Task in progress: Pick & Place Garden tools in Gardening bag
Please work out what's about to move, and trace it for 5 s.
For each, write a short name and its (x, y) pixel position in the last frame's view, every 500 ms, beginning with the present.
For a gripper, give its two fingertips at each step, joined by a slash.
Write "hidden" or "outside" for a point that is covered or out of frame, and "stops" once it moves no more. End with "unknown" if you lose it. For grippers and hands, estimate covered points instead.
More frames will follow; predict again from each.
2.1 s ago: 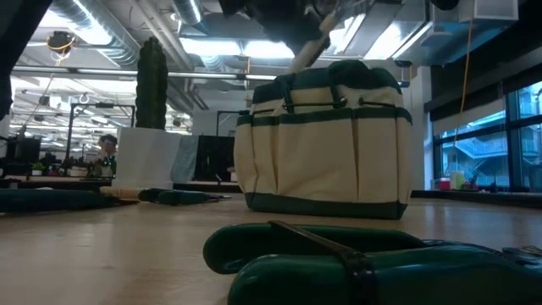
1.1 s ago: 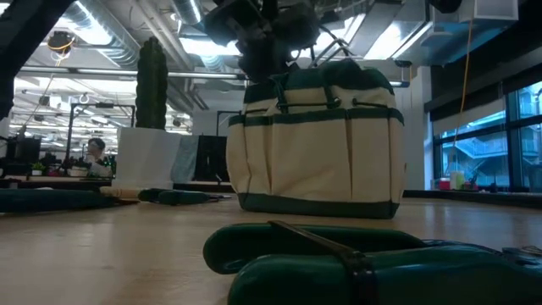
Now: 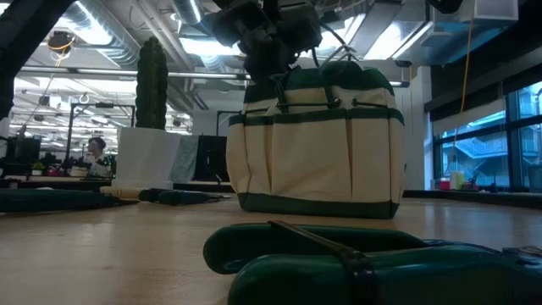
beige and green gardening bag: (316, 140) (317, 140) (322, 143) (331, 146) stops
wooden-handled hand rake: (311, 76) (308, 90) hidden hidden hidden hidden hidden hidden hidden hidden hidden
robot's left gripper: (295, 101)/(290, 95) (298, 120)/(295, 116) (320, 123)/(317, 124) (325, 121)/(322, 123) (326, 120)/(318, 124) (339, 87)/(334, 88) (316, 28)/(319, 17) (268, 15)/outside (209, 51)/(223, 37) (156, 91)/(174, 84) (169, 125)/(182, 116)

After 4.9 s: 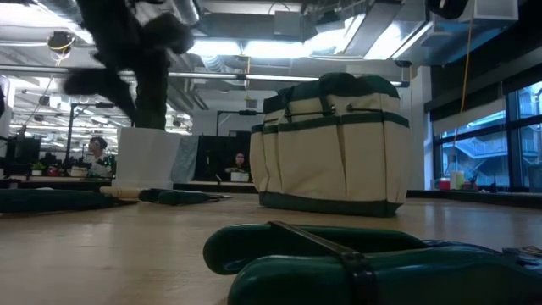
wooden-handled metal trowel: (137, 194) (137, 194) (137, 194) (137, 194) (137, 194) (137, 194) (137, 194) (174, 133) (212, 72) (249, 11) (264, 7)
robot's left gripper: (143, 127)/(160, 119) (134, 160)/(149, 157) (140, 178)/(153, 178) (131, 192)/(144, 192) (136, 193)/(149, 193) (136, 194)/(148, 193) (127, 204)/(138, 204) (161, 181)/(167, 180) (239, 61)/(243, 55) (254, 17)/(258, 10) (266, 4)/outside

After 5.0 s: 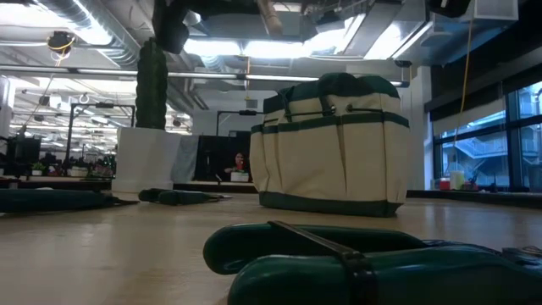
beige and green gardening bag: (330, 146) (330, 146) (336, 147) stops
wooden-handled metal trowel: (264, 7) (262, 85) (295, 86) (324, 83) (314, 92) (303, 102) (303, 109) (316, 111) (320, 111) stops
robot's left gripper: (266, 4)/outside (265, 88)/(273, 83) (319, 53)/(326, 47) (325, 76)/(333, 73) (329, 99)/(336, 96) (320, 100)/(349, 89) (320, 75)/(336, 68) (342, 77)/(342, 77) (343, 82)/(343, 82) (355, 70)/(355, 70) (346, 80)/(346, 80)

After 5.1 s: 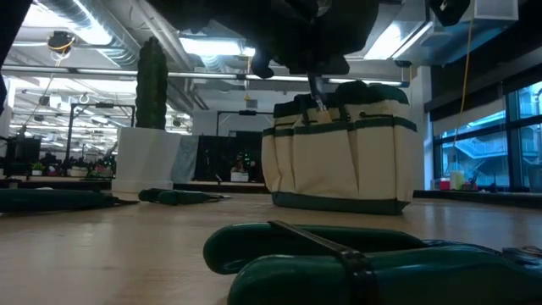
wooden-handled metal trowel: (322, 110) (323, 110) (320, 109) (311, 109) stops
robot's left gripper: (347, 70)/(347, 70) (344, 74)/(356, 71) (329, 70)/(355, 61) (323, 55)/(345, 46) outside outside outside (225, 40)/(232, 32) (205, 74)/(213, 68) (220, 62)/(228, 53) (217, 103)/(224, 93)
robot's right gripper: outside outside outside outside outside outside outside outside outside/(384, 24) (359, 46)/(360, 65) (380, 81)/(383, 100)

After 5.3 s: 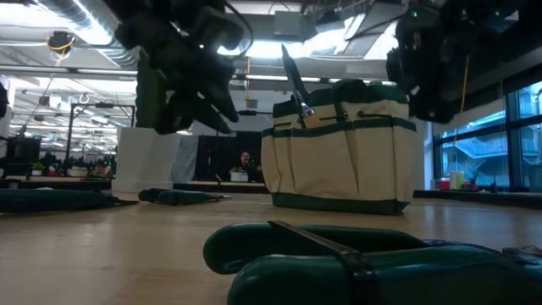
beige and green gardening bag: (340, 148) (347, 148) (352, 148) stops
wooden-handled metal trowel: (307, 108) (301, 110) (292, 113) (279, 121) stops
robot's left gripper: (229, 130)/(236, 120) (258, 144)/(263, 136) (291, 139)/(295, 133) (290, 138)/(293, 132) (291, 125)/(294, 120) (272, 82)/(280, 66) (226, 76)/(245, 59) (118, 89)/(147, 82) (67, 112)/(102, 111) (34, 165)/(73, 164) (16, 194)/(58, 192)
robot's right gripper: (391, 101)/(397, 119) (384, 115)/(390, 135) (398, 113)/(404, 136) (376, 91)/(381, 115) (359, 63)/(363, 88) outside/(369, 4) outside outside outside outside outside

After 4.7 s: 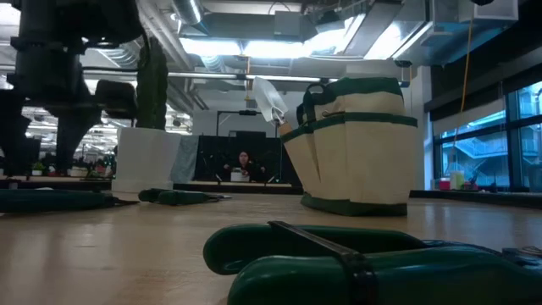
wooden-handled garden tool: hidden hidden hidden (92, 158) (196, 64) hidden hidden hidden hidden (391, 21) (393, 29)
robot's left gripper: (17, 173)/(57, 173) (9, 200)/(50, 198) (14, 207)/(44, 206) (97, 178)/(107, 175) (228, 53)/(234, 47) outside outside outside outside (393, 26)/(396, 20) (392, 40)/(395, 34)
robot's right gripper: outside outside outside outside outside outside outside outside outside outside/(435, 0) (441, 28)/(453, 56)

